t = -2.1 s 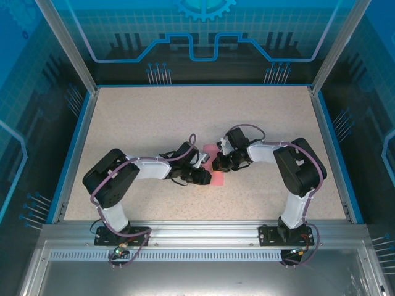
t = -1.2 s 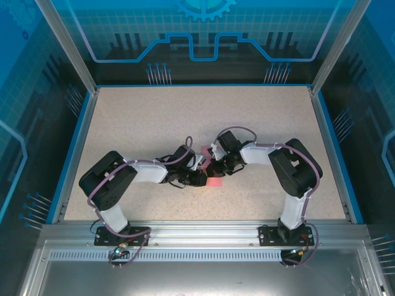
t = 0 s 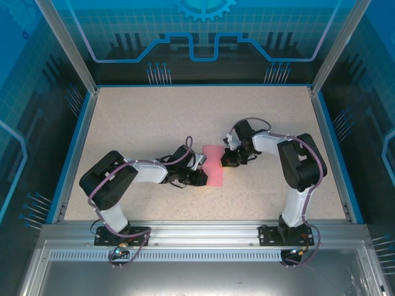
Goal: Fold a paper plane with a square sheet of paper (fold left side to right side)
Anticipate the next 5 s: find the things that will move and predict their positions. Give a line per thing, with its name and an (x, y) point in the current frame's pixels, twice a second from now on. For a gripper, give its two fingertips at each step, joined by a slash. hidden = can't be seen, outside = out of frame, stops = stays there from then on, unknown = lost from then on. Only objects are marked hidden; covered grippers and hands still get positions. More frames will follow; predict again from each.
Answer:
robot's left gripper: (205, 182)/(207, 182) (205, 182)/(207, 182) (205, 182)/(207, 182) (211, 174)/(213, 175) (208, 179)/(210, 180) (201, 186)/(203, 186) (196, 183)/(200, 184) (197, 168)/(206, 170) (202, 165)/(204, 166) (201, 166)/(203, 166) (189, 158)/(202, 159)
robot's right gripper: (223, 166)/(223, 166) (223, 163)/(223, 163) (217, 171)/(217, 171) (217, 171)/(217, 171) (218, 171)/(218, 171) (218, 172)/(219, 172) (222, 167)/(224, 167) (230, 167)/(238, 169) (222, 167)/(230, 170) (213, 166)/(219, 168) (216, 160)/(217, 160)

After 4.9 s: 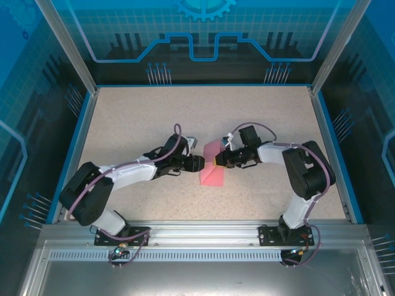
pink sheet of paper: (212, 163) (210, 151) (207, 139) (207, 141) (207, 146) (202, 152) (194, 160) (200, 166) (208, 167) stops
robot's left gripper: (194, 162)/(203, 163) (188, 146)/(201, 150) (198, 145)/(203, 154) (203, 150)/(204, 152) (202, 157)/(202, 157) (198, 161)/(198, 162) (194, 166)/(194, 166) (204, 173)/(204, 173) (210, 172)/(216, 174) (212, 168)/(223, 169) (187, 168)/(198, 165)
robot's right gripper: (213, 164)/(214, 164) (224, 141)/(224, 140) (217, 143)/(217, 142) (214, 147)/(213, 144) (229, 140)/(235, 135) (254, 139)/(271, 138) (259, 140)/(277, 142) (257, 142)/(275, 144) (254, 146)/(270, 149) (242, 154)/(258, 155) (215, 157)/(223, 156)

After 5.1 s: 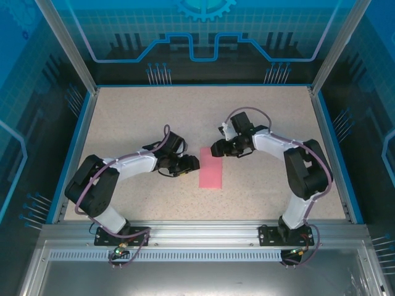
robot's left gripper: (187, 171)/(198, 168) (192, 172)/(201, 168) (195, 174)/(203, 171) (199, 174)/(206, 171) (202, 174)/(205, 173) (203, 174)/(203, 174) (204, 174)/(204, 174) (204, 174)/(204, 174) (205, 175)/(205, 175) (205, 174)/(205, 174) (198, 168)/(200, 167)
robot's right gripper: (212, 154)/(221, 154) (211, 153)/(219, 153) (212, 154)/(220, 153) (212, 154)/(220, 153) (211, 154)/(219, 154) (211, 153)/(220, 152) (212, 172)/(226, 163) (209, 199)/(220, 182) (204, 190)/(211, 178) (207, 184)/(207, 183) (210, 187)/(210, 187)

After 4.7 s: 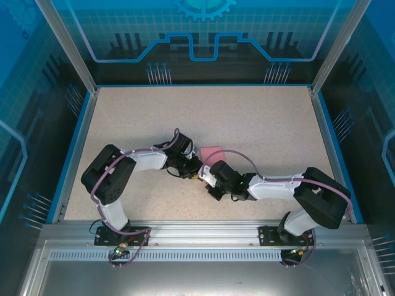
robot's left gripper: (202, 175)/(205, 174) (206, 160)/(207, 159) (213, 162)/(214, 162) (216, 163)/(216, 163) (216, 163)/(216, 163) (216, 163)/(216, 163) (216, 163)/(216, 163) (216, 163)/(216, 163) (216, 163)/(216, 163) (215, 163)/(217, 163) (209, 157)/(210, 157)
robot's right gripper: (208, 184)/(208, 184) (209, 186)/(209, 186) (210, 186)/(210, 185) (215, 180)/(215, 180) (220, 174)/(220, 174) stops

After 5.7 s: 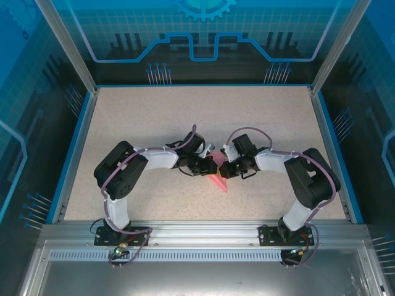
robot's left gripper: (216, 173)/(217, 173) (215, 177)/(216, 177) (215, 178)/(215, 177) (215, 177)/(215, 177) (215, 177)/(215, 177) (215, 177)/(215, 177) (214, 177)/(215, 177) (214, 177)/(215, 177) (214, 177)/(215, 177) (214, 178)/(215, 178) (217, 188)/(218, 188)
robot's right gripper: (221, 174)/(221, 174) (221, 174)/(221, 174) (222, 172)/(226, 171) (216, 184)/(219, 184) (218, 188)/(221, 188) (219, 189)/(222, 189) (221, 191)/(223, 191) stops

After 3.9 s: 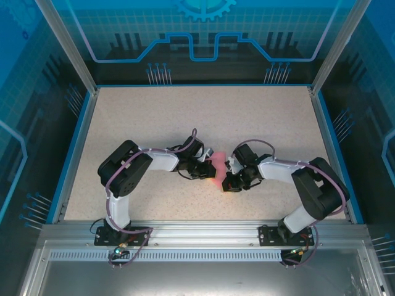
robot's left gripper: (214, 177)/(215, 177) (212, 177)/(213, 177) (217, 187)/(218, 187) (217, 188)/(218, 188) (218, 184)/(219, 184) (219, 186)/(219, 186) (218, 185)/(218, 185) (211, 177)/(212, 177) (206, 172)/(206, 172) (204, 170)/(204, 170) (196, 162)/(197, 162)

